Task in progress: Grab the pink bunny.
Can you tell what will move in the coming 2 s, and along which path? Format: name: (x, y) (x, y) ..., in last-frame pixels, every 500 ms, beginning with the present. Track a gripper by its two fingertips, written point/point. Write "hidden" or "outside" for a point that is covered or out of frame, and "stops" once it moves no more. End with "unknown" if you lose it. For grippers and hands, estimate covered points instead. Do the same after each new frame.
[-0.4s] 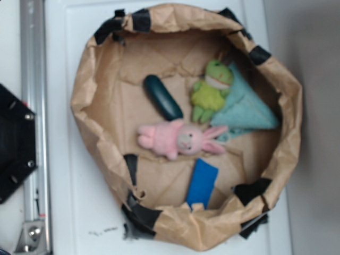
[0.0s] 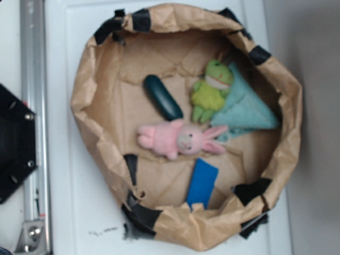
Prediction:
dark green toy cucumber: (163, 98) (163, 98) hidden hidden (184, 72)
green plush frog: (211, 91) (211, 91) (211, 91) (220, 83) (227, 86)
blue rectangular block: (202, 184) (202, 184) (202, 184) (208, 187) (226, 197)
black robot gripper: outside (85, 99)/(139, 94) (139, 101)/(183, 98) (176, 121)/(214, 128) (199, 146)/(234, 155)

